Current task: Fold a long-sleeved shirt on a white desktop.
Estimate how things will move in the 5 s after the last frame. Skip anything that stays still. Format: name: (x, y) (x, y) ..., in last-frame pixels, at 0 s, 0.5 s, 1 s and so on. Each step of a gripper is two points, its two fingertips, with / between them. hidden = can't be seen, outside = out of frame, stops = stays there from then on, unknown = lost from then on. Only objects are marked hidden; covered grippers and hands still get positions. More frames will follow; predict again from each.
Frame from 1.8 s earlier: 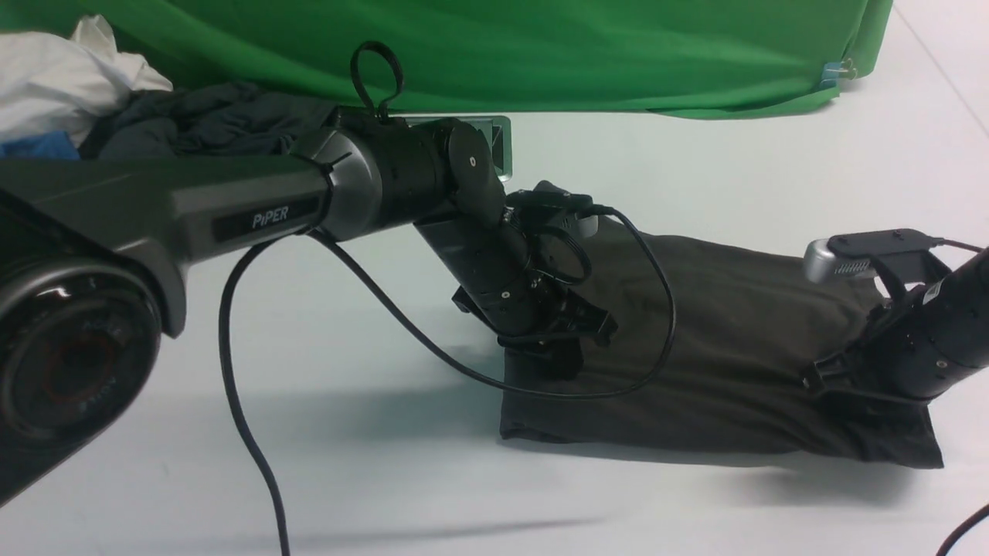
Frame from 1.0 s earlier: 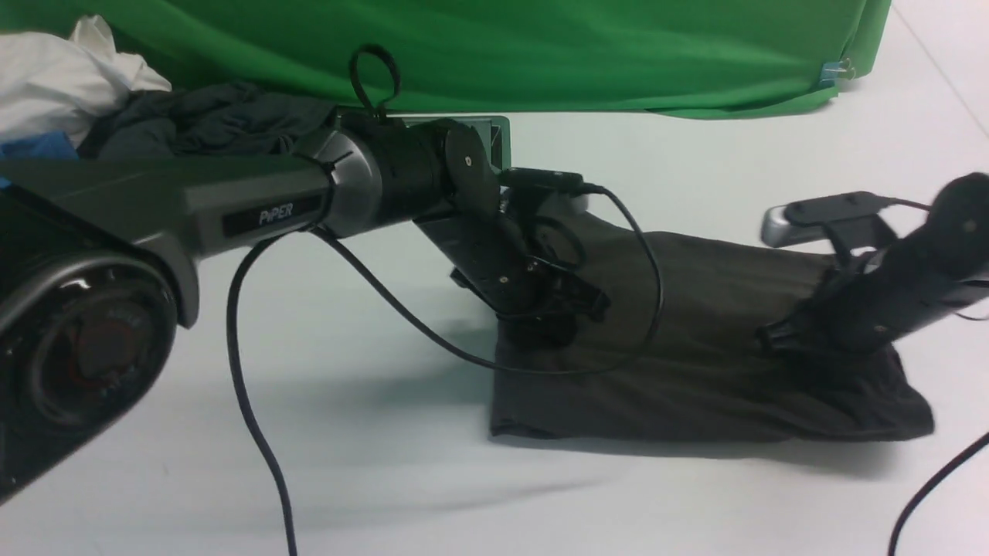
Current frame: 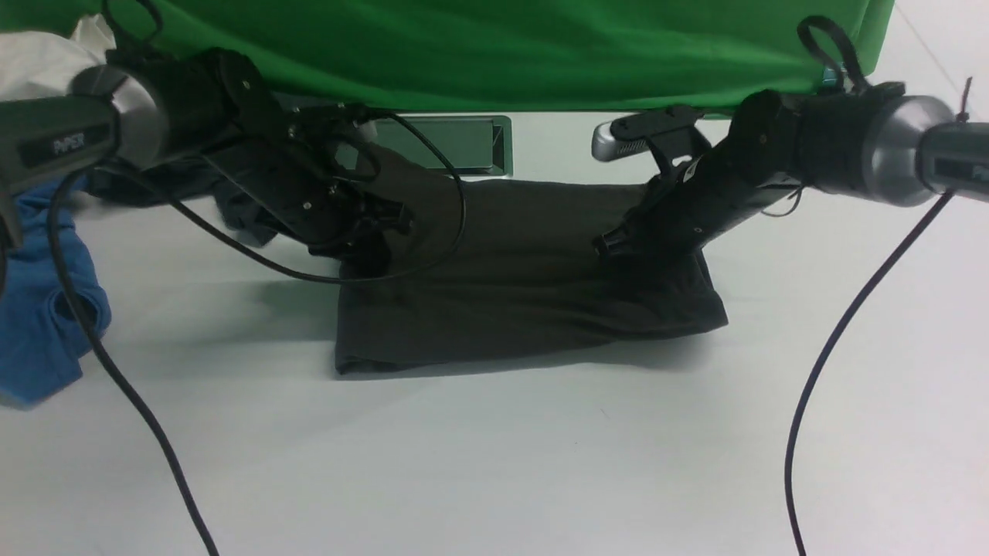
robot's left gripper: (380, 263)/(382, 263) (347, 138)/(349, 138) (264, 94)/(267, 94) (13, 376)/(16, 378) outside outside outside (108, 505)/(111, 506) (102, 494)/(107, 495) stops
robot's right gripper: (622, 259)/(631, 256) (661, 84)/(676, 79) outside outside outside outside outside outside outside outside outside

